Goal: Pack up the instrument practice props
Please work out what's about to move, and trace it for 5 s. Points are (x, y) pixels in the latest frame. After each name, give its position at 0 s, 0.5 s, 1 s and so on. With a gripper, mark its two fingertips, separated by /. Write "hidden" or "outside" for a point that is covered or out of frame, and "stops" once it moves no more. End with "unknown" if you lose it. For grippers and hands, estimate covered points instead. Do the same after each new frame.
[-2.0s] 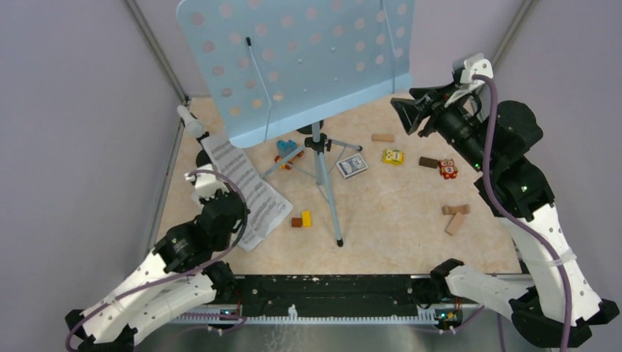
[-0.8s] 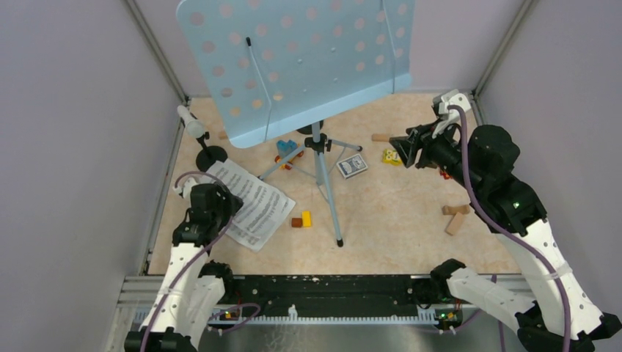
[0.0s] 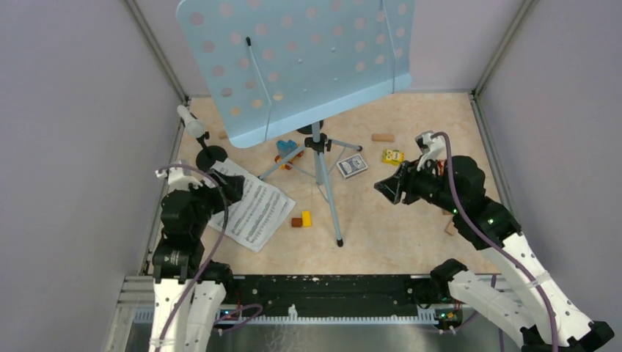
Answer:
robot's left gripper: (219, 186)/(242, 175) (258, 147)/(277, 160) (293, 130)/(310, 151) (311, 116)/(322, 135) (326, 125)/(328, 130) (325, 125)/(328, 131) (326, 125)/(328, 131) (326, 125)/(328, 131) (327, 126)/(329, 131) (327, 126)/(329, 131) (333, 128)/(334, 133)
robot's right gripper: (376, 183)/(386, 179) (366, 193)/(374, 192) (366, 195)/(374, 193) (368, 198)/(376, 196) (366, 197)/(375, 197) (349, 164)/(354, 168) (331, 145)/(335, 148) (331, 137)/(333, 140) (328, 142)/(329, 143) (329, 143)/(329, 143) (334, 146)/(334, 146)

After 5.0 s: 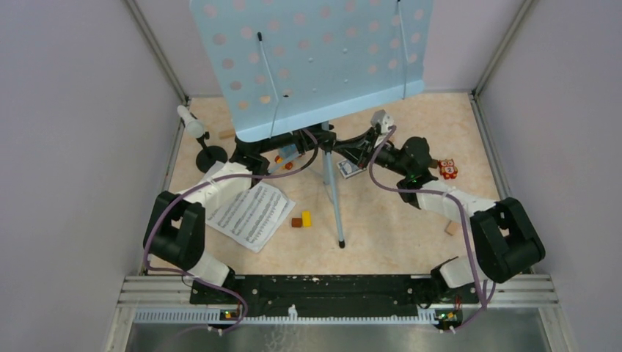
robot's right gripper: (333, 147)/(334, 146) (334, 149)/(334, 148) (340, 150)/(340, 150) (347, 166)/(361, 144) (352, 153)/(372, 153) (347, 146)/(350, 156) (343, 147)/(344, 152) (339, 145)/(339, 145) (340, 148)/(340, 148) (339, 154)/(340, 153) (341, 155)/(341, 154)

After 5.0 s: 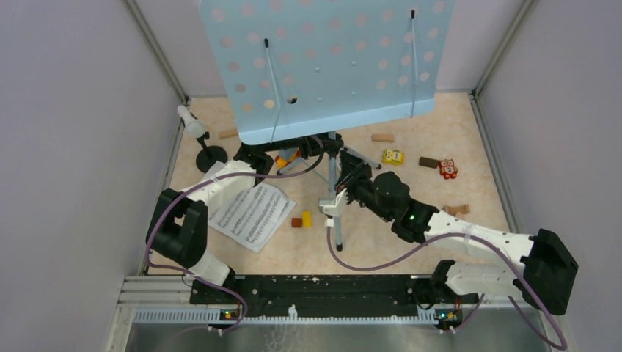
robot's right gripper: (341, 156)/(341, 154) (357, 179)/(370, 166) (382, 143)/(396, 146) (356, 144)/(355, 149) (343, 152)/(343, 156) (341, 150)/(341, 151) (336, 150)/(336, 150) (332, 158)/(332, 158) (333, 162)/(333, 162) (331, 162)/(332, 162) (324, 169)/(337, 154)

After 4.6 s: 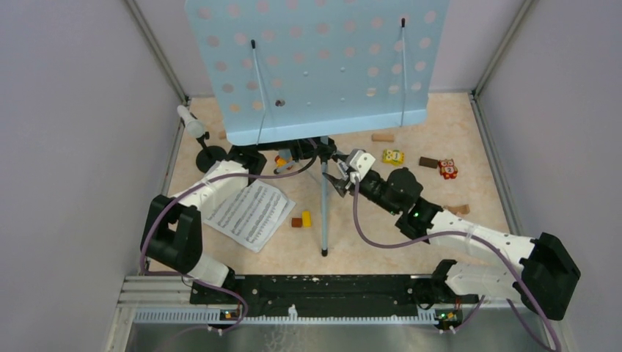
robot's left gripper: (333, 142)/(333, 148) (334, 138)/(335, 143) (334, 137)/(335, 143) (334, 137)/(335, 143) (334, 137)/(335, 142) (334, 136)/(335, 142) (334, 136)/(335, 142) (323, 118)/(332, 142) (311, 132)/(322, 157) (297, 142)/(312, 167) (304, 136)/(318, 159)
robot's right gripper: (323, 173)/(333, 158) (331, 162)/(343, 148) (343, 161)/(352, 148) (335, 161)/(342, 150) (337, 152)/(337, 152) (337, 152)/(337, 152) (345, 161)/(349, 146) (358, 178)/(372, 169) (352, 191)/(364, 185) (322, 183)/(336, 175) (320, 172)/(321, 171)

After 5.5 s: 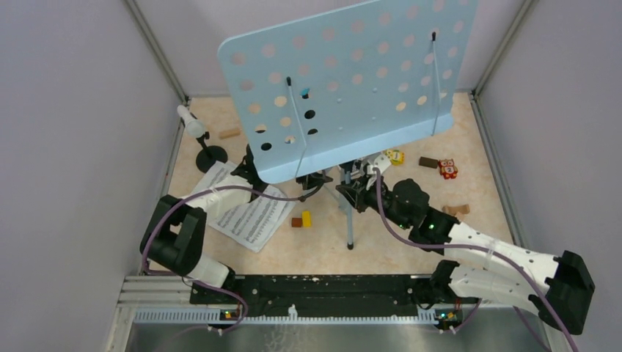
light blue music stand: (346, 107) (361, 108) (370, 107) (376, 110) (378, 112) (386, 113) (408, 108) (435, 104) (445, 103) (458, 117) (430, 142)
robot's left gripper: (328, 156)/(332, 178) (344, 181)/(344, 184) (346, 179)/(346, 182) (358, 187)/(359, 193) (363, 189)/(367, 209) (366, 189)/(372, 211) (352, 200)/(362, 226) (359, 203)/(371, 226) (352, 205)/(367, 229) (336, 196)/(356, 216) (342, 201)/(358, 223)
robot's right gripper: (340, 184)/(341, 183) (352, 181)/(353, 180) (363, 186)/(386, 170) (355, 181)/(379, 168) (352, 175)/(376, 163) (350, 171)/(373, 161) (361, 170)/(373, 165) (367, 167)/(380, 167) (368, 170)/(379, 171) (374, 173)/(384, 174) (390, 156)/(390, 156)

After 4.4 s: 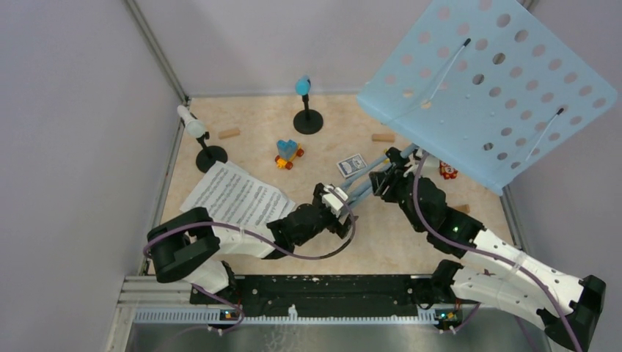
light blue music stand: (464, 113) (435, 137) (412, 157) stops
robot's left gripper: (337, 194)/(357, 215) (339, 199)/(357, 221) (343, 203)/(359, 225) (342, 202)/(359, 225) (318, 187)/(341, 201) (284, 180)/(308, 184) (261, 188)/(287, 187) (247, 188)/(274, 191) (243, 187)/(270, 189) stops
robot's right gripper: (372, 173)/(383, 174) (388, 160)/(388, 160) (391, 159)/(391, 159) (389, 163)/(389, 163) (388, 161)/(390, 162) (375, 163)/(380, 165) (337, 159)/(347, 157) (308, 128)/(322, 120) (295, 106)/(309, 99) (296, 100)/(303, 97) (297, 107)/(301, 105)

